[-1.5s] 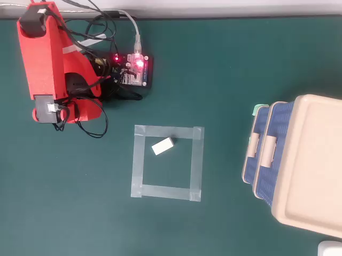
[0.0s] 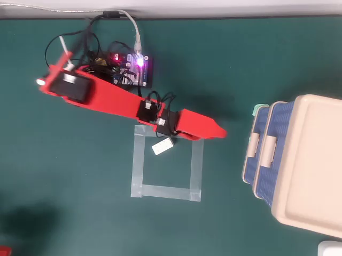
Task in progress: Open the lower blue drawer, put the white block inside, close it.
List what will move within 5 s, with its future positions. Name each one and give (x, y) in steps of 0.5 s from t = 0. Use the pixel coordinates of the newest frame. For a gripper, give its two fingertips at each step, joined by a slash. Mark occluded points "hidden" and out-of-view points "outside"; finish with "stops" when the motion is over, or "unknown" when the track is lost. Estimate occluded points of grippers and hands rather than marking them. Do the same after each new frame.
white block: (162, 146) (162, 146) (162, 146) (162, 146) (162, 146) (162, 146) (162, 146) (162, 146) (154, 146) (240, 138) (238, 141)
blue drawer with beige handle: (282, 151) (282, 151) (282, 151) (252, 145) (236, 140) stops
gripper: (211, 135)/(219, 133) (242, 144)/(247, 141) (254, 146)/(257, 145) (214, 140)/(216, 140) (191, 137)/(195, 137) (151, 144)/(159, 157) (154, 137)/(162, 150) (157, 137)/(165, 149) (151, 141)/(154, 145) (234, 140)/(239, 142) (218, 131)/(231, 139)

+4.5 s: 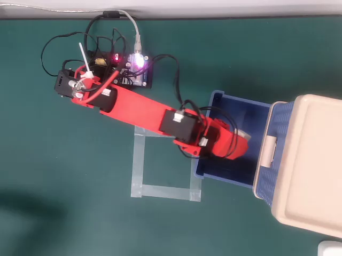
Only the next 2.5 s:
blue drawer with beige handle: (236, 140) (236, 140) (258, 146) (273, 150) (278, 150) (282, 151)
gripper: (234, 140)/(239, 142) (218, 131)/(231, 139) (168, 135)/(185, 135) (236, 141)/(253, 138) (136, 161)/(154, 164) (76, 126)/(90, 125)

